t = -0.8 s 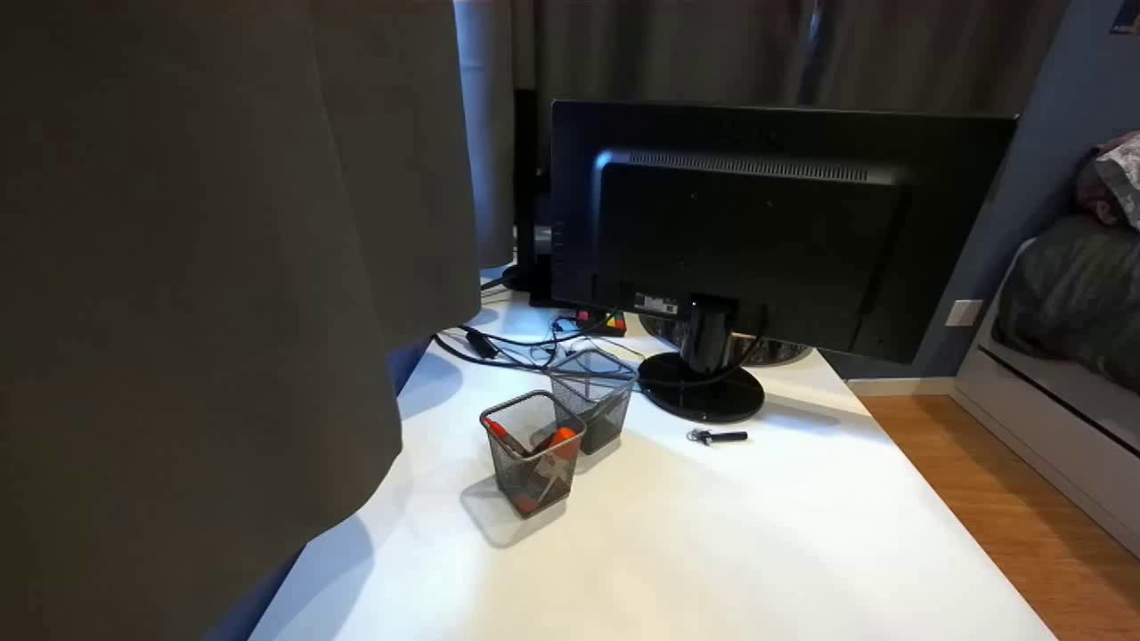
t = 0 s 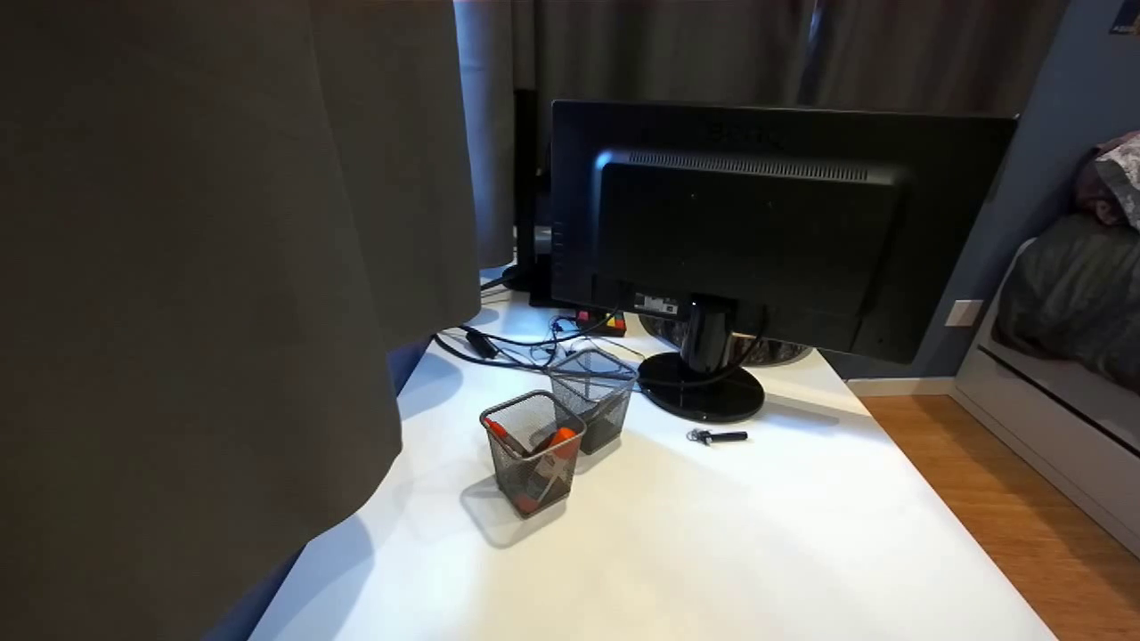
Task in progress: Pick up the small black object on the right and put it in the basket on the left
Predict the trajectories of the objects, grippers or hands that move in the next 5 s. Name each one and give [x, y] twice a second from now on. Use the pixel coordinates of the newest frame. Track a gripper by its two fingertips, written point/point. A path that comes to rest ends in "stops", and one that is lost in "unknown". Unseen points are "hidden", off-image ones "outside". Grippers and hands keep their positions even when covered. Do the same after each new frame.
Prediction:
gripper: outside outside [1017, 331]/[1005, 358] [983, 341]/[972, 370] [903, 338]/[904, 382] [775, 341]/[778, 385] [766, 357]/[769, 401] [746, 403]/[746, 447] [732, 420]/[730, 459] [731, 431]/[730, 458] [724, 432]/[724, 438]

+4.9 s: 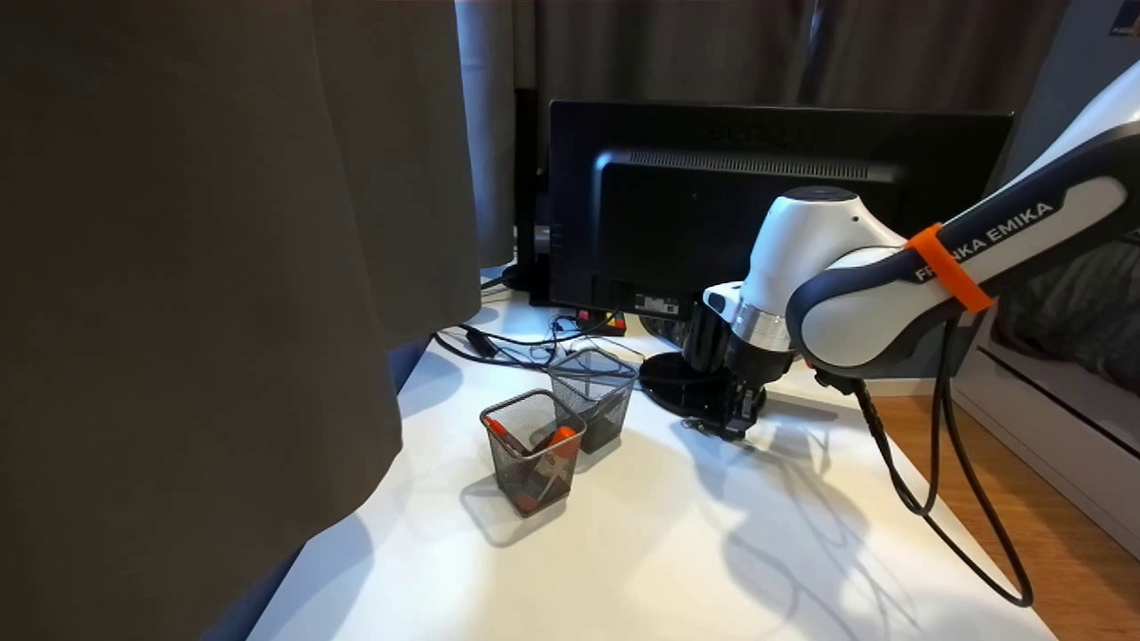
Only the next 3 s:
small black keychain with keys: [712, 427] [651, 411] [631, 360] [611, 312] [536, 349] [527, 421] [529, 477]
gripper: [727, 432]/[727, 438] [665, 416]/[666, 422] [627, 336]/[631, 342] [628, 311]/[632, 318] [553, 347]/[557, 354] [540, 370]/[544, 377] [537, 363]/[558, 387]

